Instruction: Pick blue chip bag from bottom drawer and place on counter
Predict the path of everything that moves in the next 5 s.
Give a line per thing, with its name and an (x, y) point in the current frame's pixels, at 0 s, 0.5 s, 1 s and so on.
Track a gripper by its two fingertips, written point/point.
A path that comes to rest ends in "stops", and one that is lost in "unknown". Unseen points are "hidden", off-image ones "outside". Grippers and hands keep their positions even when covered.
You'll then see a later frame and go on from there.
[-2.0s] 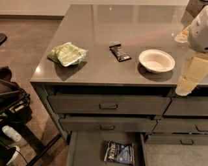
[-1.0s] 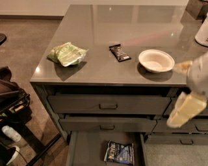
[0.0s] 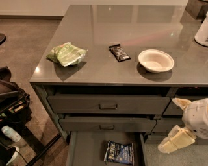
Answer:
robot gripper with tan fingers: (161, 149)/(174, 100) (144, 147)/(157, 105) (127, 145)/(140, 111) (126, 148)/(139, 115) (122, 151)/(135, 120) (116, 154)/(130, 127) (113, 157)/(128, 130) (111, 159)/(127, 132) (113, 159)/(128, 132) (114, 159)/(129, 132) (114, 160)/(128, 135)

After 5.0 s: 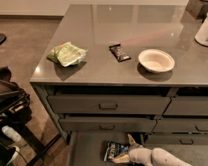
robot gripper with tan fingers: (114, 160)/(128, 135) (112, 163)/(127, 139) (111, 163)/(125, 140) (112, 164)/(125, 140) (112, 164)/(124, 140) (113, 164)/(124, 141) (113, 165)/(124, 143) (113, 164)/(123, 145) (113, 160)/(119, 148) (114, 157)/(119, 150) (114, 157)/(119, 150)

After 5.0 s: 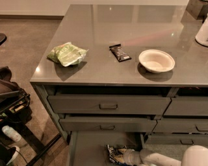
blue chip bag: (119, 156) (123, 154) (130, 151) (137, 141) (140, 131) (144, 126) (149, 128) (154, 122) (158, 114) (160, 107) (162, 101)
robot gripper with tan fingers: (114, 157)/(119, 150) (118, 156)/(122, 149) (125, 153)/(129, 146) (132, 143)/(136, 135) (135, 133)/(139, 125) (138, 128)/(143, 120) (144, 132)/(148, 123) (148, 125)/(153, 116) (151, 119)/(156, 109) (153, 113)/(158, 102) (156, 107)/(161, 96)

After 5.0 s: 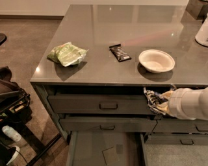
blue chip bag: (162, 101) (166, 87) (163, 77) (155, 68) (145, 55) (132, 46) (119, 43) (114, 45) (112, 46) (110, 54) (105, 68)
robot gripper with tan fingers: (156, 107)/(161, 96) (162, 94)/(165, 81) (161, 85)/(163, 72) (154, 76)/(156, 62) (143, 63)/(145, 48) (131, 53)/(133, 39) (118, 50)/(121, 36) (114, 52)/(116, 38) (112, 53)/(113, 40) (113, 59)/(113, 37) (118, 73)/(116, 22)

